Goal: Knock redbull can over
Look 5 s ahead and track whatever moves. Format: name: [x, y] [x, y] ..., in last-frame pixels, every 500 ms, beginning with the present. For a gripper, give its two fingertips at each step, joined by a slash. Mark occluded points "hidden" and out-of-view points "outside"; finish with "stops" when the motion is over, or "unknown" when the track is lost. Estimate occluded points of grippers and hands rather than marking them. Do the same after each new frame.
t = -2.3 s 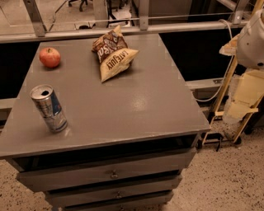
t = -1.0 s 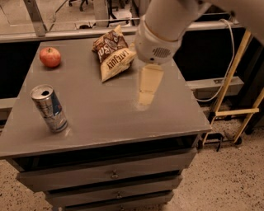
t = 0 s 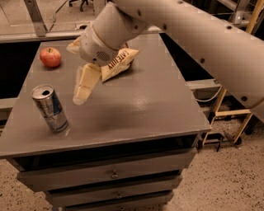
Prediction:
robot gripper: [78, 102]/[68, 48] [77, 104]/[71, 51] [76, 105]/[73, 53] [72, 110]/[71, 57] [61, 118]/[61, 63] [58, 126]/[61, 73] [55, 131]/[59, 78] [52, 132]/[56, 80] [44, 134]/[47, 84] [42, 126]/[46, 90] [40, 118]/[45, 95]

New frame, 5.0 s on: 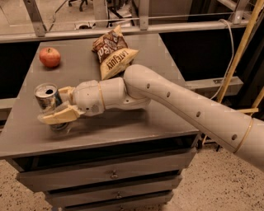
silver and blue Red Bull can: [52, 107] [60, 96] [68, 85] [73, 82] [72, 96] [73, 105] [76, 100] [78, 96] stops
robot gripper: [40, 118]/[45, 95] [50, 107]/[53, 86] [60, 97]/[61, 77] [68, 94]/[67, 76] [72, 110]/[71, 90] [76, 119]/[74, 98] [78, 113]/[77, 91] [79, 108]/[77, 81] [78, 110]/[76, 70] [81, 110]/[79, 62] [93, 109]/[90, 62]

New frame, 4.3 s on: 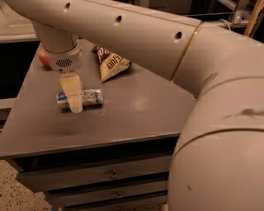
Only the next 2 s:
robot gripper: [77, 111]/[76, 63] [89, 110]/[87, 62] [101, 108]/[97, 61] [112, 108]/[109, 61] [120, 109]/[121, 61]

